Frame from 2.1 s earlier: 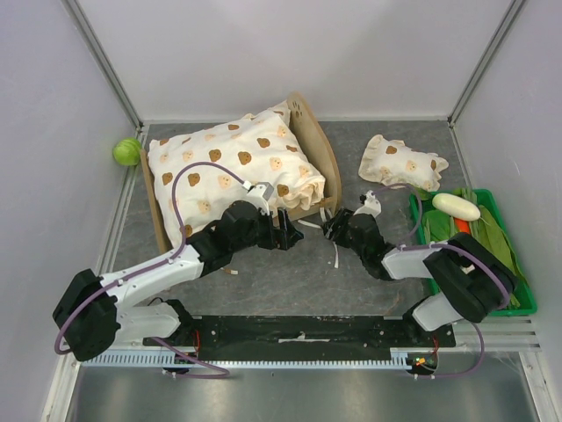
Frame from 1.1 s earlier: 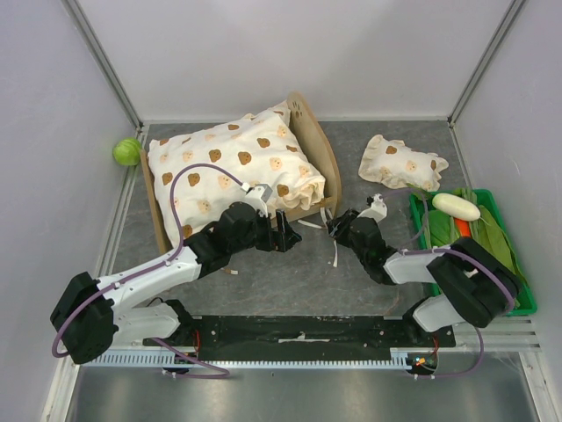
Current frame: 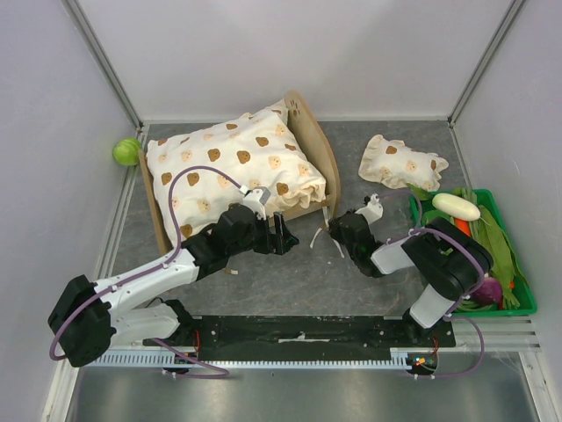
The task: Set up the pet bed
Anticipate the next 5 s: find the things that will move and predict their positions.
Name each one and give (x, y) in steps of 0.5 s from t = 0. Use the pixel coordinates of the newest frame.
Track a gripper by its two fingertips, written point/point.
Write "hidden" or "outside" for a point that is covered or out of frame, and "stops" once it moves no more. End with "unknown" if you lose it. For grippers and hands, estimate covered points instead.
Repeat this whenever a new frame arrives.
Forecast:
wooden pet bed frame: (243, 174) (243, 174) (243, 174) (243, 174) (243, 174) (246, 175) (262, 179) (262, 178) stops
large bear-print cushion with ties: (232, 172) (232, 172) (232, 172) (232, 172) (232, 172) (235, 173) (254, 177) (257, 171) (262, 166) stops
robot's left gripper: (277, 237)/(297, 240) (278, 239)/(298, 244) (299, 246)/(321, 254) (319, 242)/(326, 243) (322, 269)/(322, 269) (323, 268)/(323, 268) (325, 267)/(325, 267) (315, 271)/(315, 271) (313, 275)/(313, 275) (314, 274)/(314, 274) (319, 272)/(319, 272)
robot's right gripper: (331, 220)/(331, 220) (334, 218)/(338, 219) (347, 221)/(356, 223) (356, 221)/(366, 223) (339, 185)/(359, 184) (326, 175)/(337, 173) (353, 192)/(356, 192) (344, 204)/(348, 205) (346, 193)/(352, 193) (356, 207)/(377, 211) (329, 261)/(342, 266)

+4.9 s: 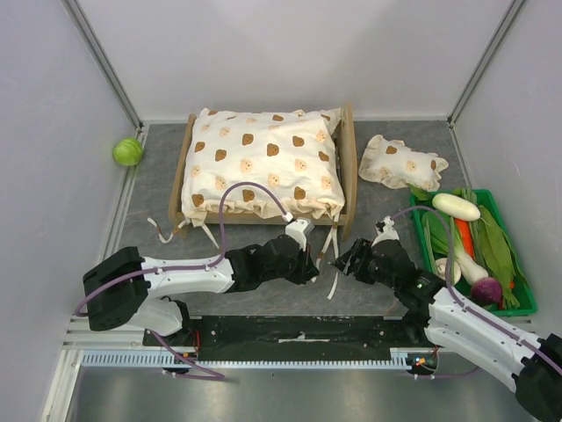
robot's left gripper: (318, 272)/(318, 272) (322, 271)/(322, 271) (324, 271)/(324, 271) (324, 270)/(324, 270) (326, 270)/(326, 270) (311, 253)/(325, 257) (330, 239)/(344, 241) (334, 232)/(344, 233) (338, 229)/(338, 229) (331, 230)/(331, 230) (327, 232)/(327, 232)
robot's right gripper: (332, 263)/(346, 268) (319, 256)/(329, 262) (317, 259)/(324, 264) (318, 259)/(323, 264) (319, 263)/(319, 263) (333, 266)/(333, 266) (332, 267)/(332, 267) (332, 266)/(332, 266) (332, 267)/(332, 267) (333, 257)/(333, 257) (331, 245)/(331, 245)

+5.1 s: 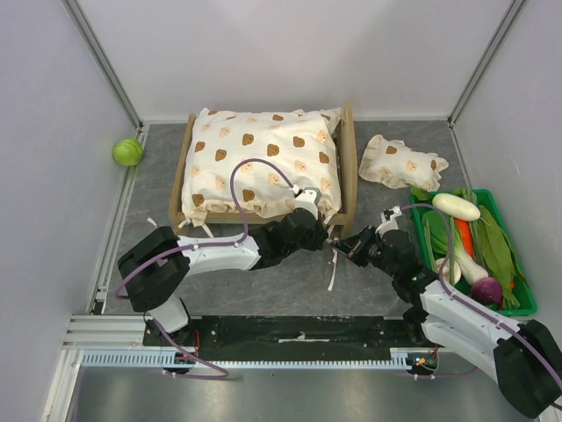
robot's left gripper: (327, 234)/(327, 234) (328, 236)/(328, 236) (330, 242)/(330, 242) (337, 239)/(337, 239) (324, 241)/(337, 247) (313, 242)/(324, 245) (316, 250)/(326, 253) (324, 245)/(330, 247) (328, 245)/(328, 245) stops
robot's right gripper: (331, 244)/(331, 244) (331, 226)/(331, 226) (331, 219)/(331, 219) (326, 221)/(326, 221) (328, 226)/(328, 226) (327, 230)/(327, 230) (326, 231)/(326, 231) (326, 231)/(326, 231) (325, 230)/(329, 232) (338, 228)/(352, 232) (346, 249)/(358, 252)

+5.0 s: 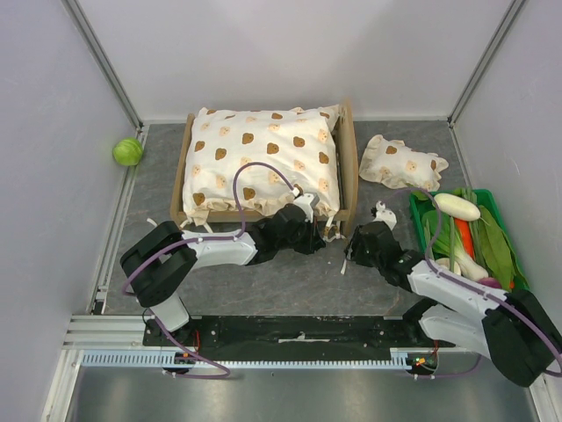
wooden pet bed frame: (267, 172) (267, 172) (267, 172) (267, 172) (265, 174) (264, 175) (263, 175) (263, 175) (264, 175) (271, 177) (284, 186)
large bear-print cushion with ties: (262, 164) (262, 164) (262, 164) (262, 164) (261, 165) (260, 166) (260, 166) (260, 166) (261, 166) (267, 168) (274, 181)
robot's left gripper: (324, 244)/(324, 244) (325, 243)/(325, 243) (315, 247)/(315, 247) (289, 238)/(289, 238) (290, 244)/(290, 244) (275, 243)/(275, 243) (273, 246)/(281, 250) (238, 228)/(267, 236) (197, 203)/(229, 202) (179, 195)/(210, 189) (174, 199)/(206, 194)
robot's right gripper: (346, 249)/(358, 252) (346, 245)/(346, 245) (360, 241)/(360, 241) (359, 235)/(359, 235) (377, 223)/(377, 223) (382, 223)/(382, 223) (375, 221)/(380, 222) (365, 198)/(385, 202) (338, 181)/(360, 181) (357, 175)/(360, 174) (367, 167)/(370, 165)

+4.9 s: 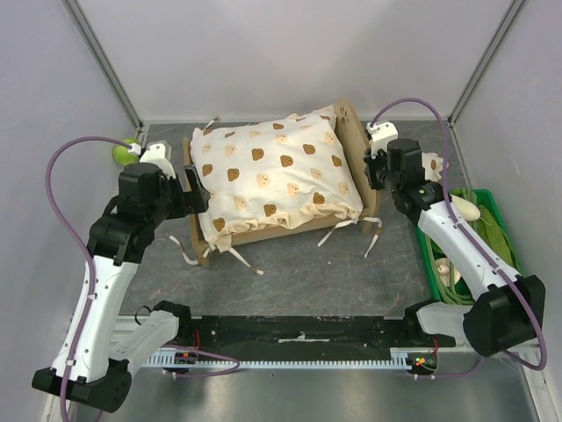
wooden pet bed frame: (284, 182) (286, 199) (278, 205) (278, 205) (278, 205) (278, 205) (278, 205) (278, 197) (264, 190) (273, 191) (284, 193)
large bear-print cushion with ties: (273, 176) (277, 196) (271, 202) (270, 202) (270, 202) (270, 202) (270, 202) (270, 194) (261, 191) (267, 196) (277, 198)
robot's left gripper: (176, 198)/(208, 194) (170, 202)/(203, 198) (168, 204)/(201, 202) (167, 206)/(200, 202) (169, 209)/(201, 205) (169, 211)/(201, 208) (169, 213)/(201, 209) (168, 213)/(201, 210) (166, 213)/(199, 209) (166, 211)/(199, 207) (162, 209)/(196, 205)
robot's right gripper: (367, 170)/(370, 169) (366, 155)/(369, 152) (353, 141)/(372, 121) (362, 166)/(384, 165) (305, 248)/(326, 252) (300, 246)/(317, 252) (295, 247)/(306, 251) (307, 234)/(318, 235) (314, 216)/(324, 211) (333, 201)/(338, 193) (335, 186)/(339, 174)

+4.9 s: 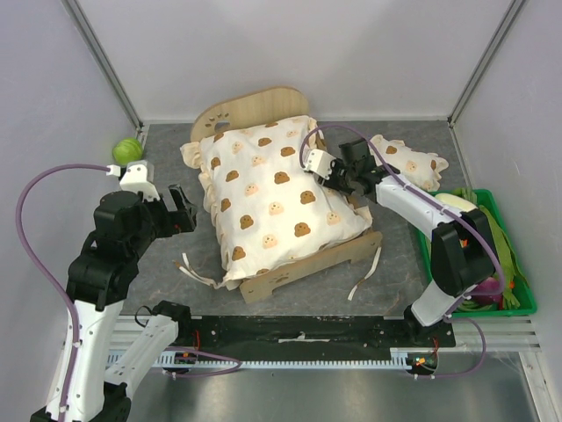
wooden pet bed frame: (284, 193) (284, 193) (284, 193) (284, 193) (284, 193) (284, 193) (273, 193) (268, 199) (270, 190) (280, 195) (288, 215)
large bear-print cushion with ties: (278, 198) (277, 199) (277, 199) (277, 199) (277, 199) (277, 199) (268, 197) (269, 203) (275, 194) (281, 200) (289, 216)
robot's right gripper: (336, 184)/(339, 175) (360, 146)/(385, 127) (363, 190)/(388, 206) (338, 228)/(356, 252) (322, 245)/(337, 262) (322, 250)/(330, 259) (322, 247)/(324, 251) (348, 225)/(351, 228) (364, 191)/(367, 191) (366, 176)/(369, 175) (356, 168)/(378, 161)

